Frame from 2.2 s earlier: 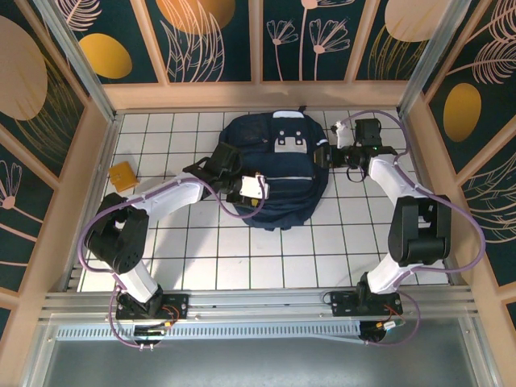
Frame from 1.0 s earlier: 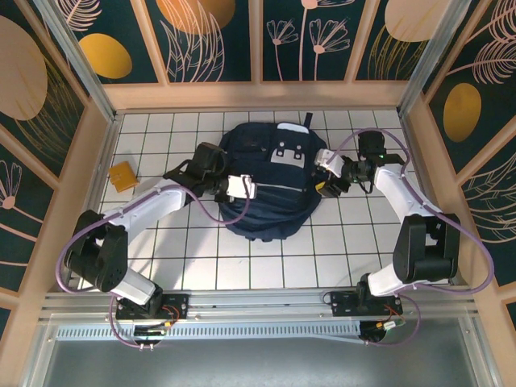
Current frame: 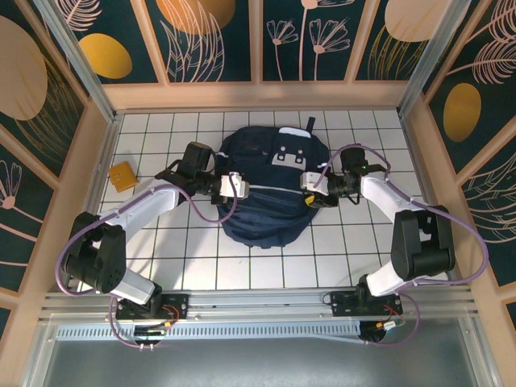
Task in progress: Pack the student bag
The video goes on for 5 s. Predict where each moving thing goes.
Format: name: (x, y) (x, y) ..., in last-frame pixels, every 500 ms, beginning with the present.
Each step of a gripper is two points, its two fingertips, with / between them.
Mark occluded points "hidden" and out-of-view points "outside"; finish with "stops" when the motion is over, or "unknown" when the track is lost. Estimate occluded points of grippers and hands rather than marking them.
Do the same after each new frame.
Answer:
robot's left gripper: (248, 191)/(248, 191) (247, 189)/(247, 189) (247, 191)/(247, 191) (248, 189)/(248, 189) (249, 187)/(249, 187) (248, 182)/(248, 182) (255, 189)/(255, 189) (262, 194)/(262, 195) (263, 194)/(263, 194) (259, 190)/(259, 193) (253, 182)/(255, 192)
robot's right gripper: (305, 201)/(305, 192) (307, 196)/(307, 196) (296, 216)/(296, 215) (285, 226)/(286, 225) (282, 216)/(283, 216) (263, 207)/(263, 207) (252, 187)/(259, 192) (287, 195)/(294, 178) (298, 200)/(299, 183) (292, 192)/(292, 191) (286, 188)/(286, 187)

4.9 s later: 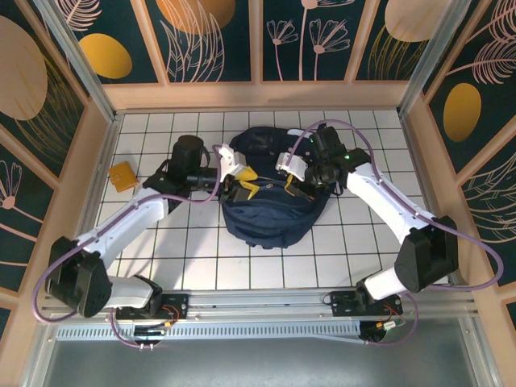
navy blue backpack: (277, 185) (277, 185) (277, 185) (275, 187) (275, 189) (275, 191) (275, 195) (278, 198) (281, 201) stops
robot's left gripper: (256, 177)/(258, 188) (251, 187)/(255, 196) (258, 189)/(262, 199) (261, 195)/(262, 200) (258, 195)/(258, 195) (222, 189)/(222, 189) (231, 198)/(231, 199) (224, 196)/(224, 196) (230, 186)/(234, 193) (218, 165)/(233, 191) (255, 181)/(258, 209)
robot's right gripper: (286, 188)/(286, 187) (285, 188)/(285, 187) (284, 189)/(284, 188) (282, 196)/(283, 195) (284, 195)/(284, 194) (290, 193)/(290, 192) (272, 202)/(272, 193) (269, 197)/(269, 196) (277, 199)/(276, 198) (270, 196)/(270, 192) (267, 193)/(269, 185)

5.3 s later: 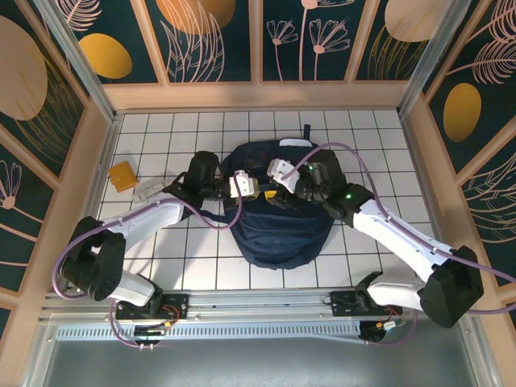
navy blue backpack: (280, 202) (276, 196) (273, 191) (272, 190) (272, 190) (272, 190) (272, 190) (276, 188) (278, 186) stops
clear plastic pencil case: (151, 190) (151, 190) (151, 190) (150, 191) (150, 193) (154, 198) (159, 190) (204, 203) (266, 190) (286, 183) (282, 183)
robot's left gripper: (258, 188)/(259, 190) (259, 178)/(259, 181) (181, 142)/(202, 165) (149, 177)/(167, 192) (147, 185)/(163, 194) (152, 196)/(163, 202) (157, 186)/(166, 190) (200, 197)/(206, 206) (267, 185)/(269, 197) (284, 180)/(283, 194) (273, 176)/(272, 204)
robot's right gripper: (266, 193)/(273, 177) (292, 189)/(295, 181) (282, 176)/(282, 175) (285, 174)/(286, 174) (287, 177)/(288, 176) (287, 177)/(288, 177) (289, 176)/(290, 175) (296, 168)/(296, 167) stops

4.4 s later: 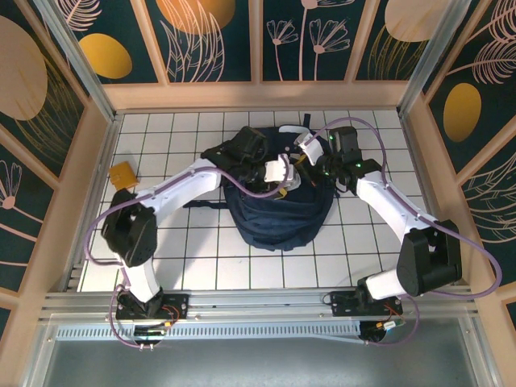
orange wallet: (123, 177) (123, 177) hidden hidden hidden (125, 177) (145, 187) (166, 197) (191, 206) (239, 207) (275, 201)
robot's left gripper: (285, 177)/(284, 191) (278, 174)/(275, 202) (184, 119)/(212, 137) (105, 163)/(130, 147) (105, 174)/(129, 161) (110, 189)/(134, 176) (117, 190)/(134, 179) (144, 199)/(160, 189) (183, 218)/(199, 210) (236, 232)/(251, 233) (259, 203)/(272, 218)

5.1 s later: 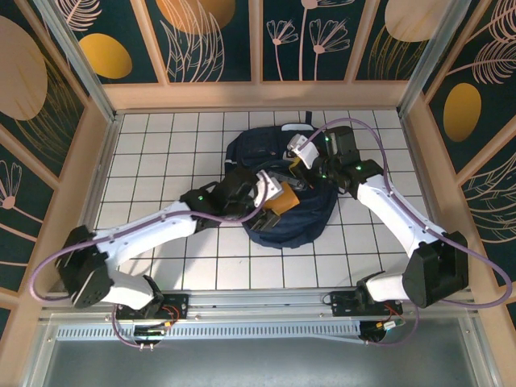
navy blue backpack: (281, 184) (281, 183) (281, 183) (281, 185) (279, 189) (272, 196) (272, 197) (278, 196) (282, 195) (281, 190) (275, 183)
orange wallet: (281, 199) (283, 185) (277, 182) (280, 185) (276, 187) (271, 196) (283, 202) (292, 203) (292, 203) (290, 192) (290, 179)
robot's left gripper: (264, 197)/(276, 214) (267, 169)/(278, 193) (249, 180)/(257, 195) (271, 205)/(272, 208) (263, 179)/(264, 181) (237, 190)/(248, 201) (228, 186)/(241, 204) (243, 185)/(242, 207) (257, 200)/(257, 200) (253, 188)/(253, 189) (265, 194)/(265, 194)
robot's right gripper: (290, 167)/(291, 166) (291, 171)/(292, 170) (293, 175)/(293, 174) (293, 178)/(293, 178) (295, 184)/(295, 183) (289, 193)/(289, 192) (298, 196)/(298, 195) (306, 195)/(306, 194) (310, 189)/(310, 188) (311, 178)/(313, 167) (327, 168)/(337, 167)

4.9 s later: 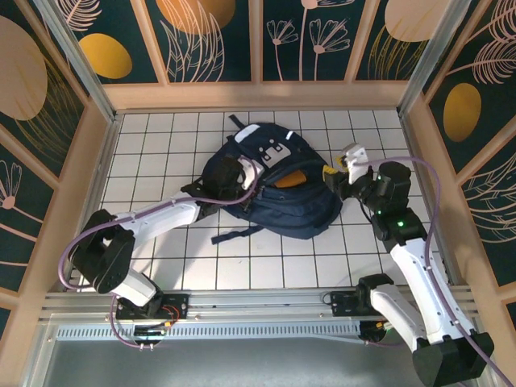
navy blue backpack: (274, 181) (279, 192) (279, 195) (278, 195) (281, 195) (283, 196) (279, 189) (274, 180) (270, 173) stops
robot's left gripper: (254, 187)/(255, 187) (287, 215)/(287, 215) (292, 211)/(292, 211) (292, 206)/(292, 206) (294, 204)/(294, 204) (297, 202)/(297, 202) (291, 202)/(291, 202) (259, 183)/(259, 183) (245, 182)/(247, 208) (241, 175)/(242, 196) (242, 179)/(242, 201)
robot's right gripper: (324, 168)/(335, 160) (328, 189)/(332, 192) (324, 170)/(333, 175) (303, 206)/(308, 206) (299, 199)/(308, 198) (313, 197)/(315, 197) (324, 193)/(324, 193) (300, 198)/(300, 198) (271, 203)/(273, 202) (258, 208)/(268, 205) (264, 201)/(264, 201)

